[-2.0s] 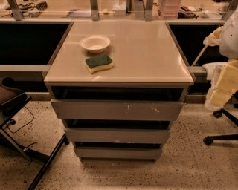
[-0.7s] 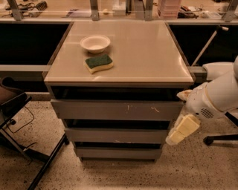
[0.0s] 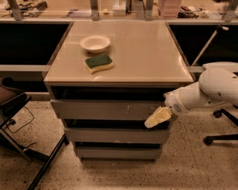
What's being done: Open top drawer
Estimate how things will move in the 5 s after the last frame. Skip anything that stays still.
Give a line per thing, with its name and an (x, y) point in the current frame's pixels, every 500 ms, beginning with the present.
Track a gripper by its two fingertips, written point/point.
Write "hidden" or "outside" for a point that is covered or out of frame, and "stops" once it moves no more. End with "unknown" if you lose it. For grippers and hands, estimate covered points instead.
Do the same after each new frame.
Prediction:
robot gripper with yellow fingers: (147, 125)/(164, 95) (145, 125)/(163, 96) (138, 122)/(156, 98) (134, 119)/(151, 96) (132, 122)/(148, 99) (131, 121)/(146, 99) (130, 121)/(144, 100) (131, 119)/(143, 100) (131, 117)/(143, 100) stops

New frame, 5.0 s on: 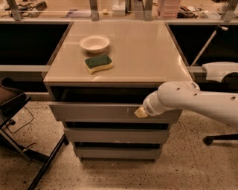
grey drawer: (116, 102) (116, 103) (116, 105) (116, 108) (116, 110) (115, 114) (115, 116) (115, 117) (114, 119) (114, 122) (114, 123)
robot gripper with yellow fingers: (132, 117)/(144, 102) (133, 118)/(144, 103) (133, 121)/(144, 108) (134, 124)/(145, 109) (135, 127)/(145, 112) (135, 131)/(146, 116) (136, 135)/(146, 120) (137, 137)/(146, 122) (137, 140)/(147, 125) (138, 143)/(148, 128) (138, 145)/(149, 130)

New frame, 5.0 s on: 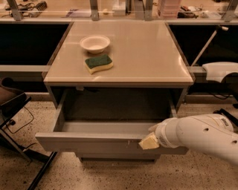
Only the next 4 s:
grey drawer: (114, 123) (114, 123) (114, 125) (113, 127) stops
robot gripper with yellow fingers: (138, 145)/(149, 130) (139, 146)/(149, 130) (139, 148)/(150, 132) (140, 151)/(150, 136) (140, 153)/(151, 138) (141, 153)/(152, 139) (142, 153)/(152, 140) (142, 152)/(155, 138) (142, 151)/(157, 135)

